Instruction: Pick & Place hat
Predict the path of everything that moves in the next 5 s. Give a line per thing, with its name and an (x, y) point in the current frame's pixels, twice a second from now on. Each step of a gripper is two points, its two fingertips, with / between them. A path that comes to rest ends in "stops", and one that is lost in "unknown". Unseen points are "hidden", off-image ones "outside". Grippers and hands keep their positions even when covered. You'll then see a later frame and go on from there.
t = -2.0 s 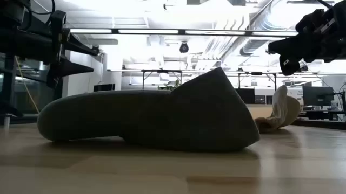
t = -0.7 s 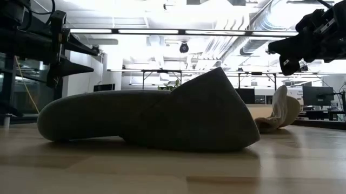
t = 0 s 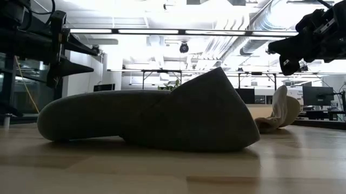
robot's left gripper: (93, 70)/(96, 57) (93, 70)/(96, 57) (93, 70)/(96, 56) (93, 70)/(96, 57) (94, 67)/(96, 54) (97, 50)/(99, 37) (100, 46)/(103, 36) (109, 46)/(113, 39) (115, 66)/(108, 65) (121, 86)/(107, 90) (128, 92)/(116, 97)

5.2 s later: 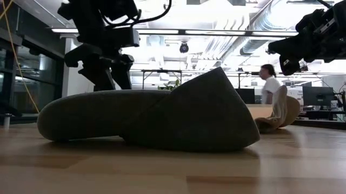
beige baseball cap: hidden hidden hidden hidden hidden hidden hidden hidden hidden (107, 88) (112, 64)
robot's left gripper: (129, 96)/(115, 99) (134, 110)/(122, 115) (129, 122)/(115, 126) (129, 123)/(116, 128) (126, 125)/(122, 126) (123, 126)/(123, 126) (122, 126)/(122, 126) (120, 126)/(120, 126) (114, 111)/(114, 111) (119, 86)/(119, 86) (124, 58)/(124, 58)

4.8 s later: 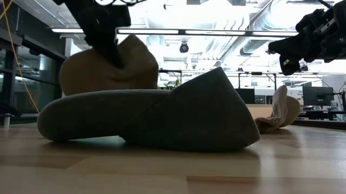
beige baseball cap: (110, 71) (115, 50) (114, 42) (113, 34) (107, 27) (105, 41) (104, 55) (104, 69) (104, 83) (104, 92) (104, 97)
robot's left gripper: (122, 66)/(122, 66) (129, 40)/(129, 40) (132, 27)/(132, 27) (126, 29)/(126, 29) (117, 28)/(117, 28) (113, 46)/(113, 46) (117, 49)/(117, 49) (119, 70)/(119, 70) (117, 86)/(117, 86) (115, 94)/(115, 94) (116, 100)/(116, 100)

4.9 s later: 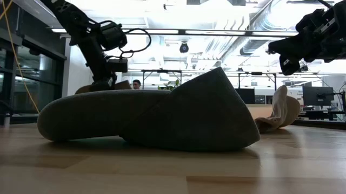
robot's left gripper: (116, 98)/(116, 98) (116, 101)/(116, 101) (117, 100)/(116, 103) (117, 98)/(116, 103) (115, 96)/(114, 99) (114, 93)/(113, 94) (118, 78)/(120, 75) (117, 64)/(117, 52) (111, 56)/(107, 41) (118, 78)/(112, 68) (122, 88)/(112, 74)

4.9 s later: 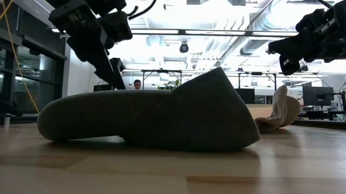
dark gray baseball cap: (156, 114) (156, 114) (156, 114) (156, 114) (156, 115) (161, 116) (169, 114) (168, 115) stops
robot's left gripper: (120, 87)/(110, 73) (118, 101)/(106, 86) (113, 122)/(100, 109) (108, 125)/(99, 115) (110, 117)/(109, 117) (113, 117)/(113, 117) (130, 94)/(130, 94) (127, 95)/(127, 95) (122, 99)/(122, 99) (126, 114)/(124, 104) (128, 125)/(129, 118)

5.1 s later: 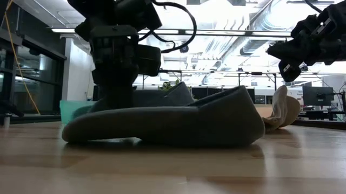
dark gray baseball cap: (169, 117) (178, 108) (186, 98) (193, 89) (198, 78) (204, 67) (210, 56) (216, 44) (219, 39) (214, 43) (211, 48)
robot's left gripper: (128, 123)/(128, 120) (134, 115)/(134, 115) (150, 88)/(150, 88) (156, 76)/(156, 76) (158, 73)/(158, 73) (170, 56)/(170, 56) (177, 50)/(177, 50) (187, 34)/(187, 34) (187, 35)/(187, 35) (186, 39)/(189, 32) (170, 28)/(180, 9)
robot's right gripper: (268, 52)/(268, 52) (268, 51)/(268, 51) (268, 28)/(268, 28) (242, 30)/(242, 30) (232, 47)/(230, 51) (226, 46)/(219, 58) (216, 43)/(209, 60) (209, 28)/(199, 50) (204, 36)/(203, 38) (201, 32)/(201, 32) (200, 46)/(200, 46)

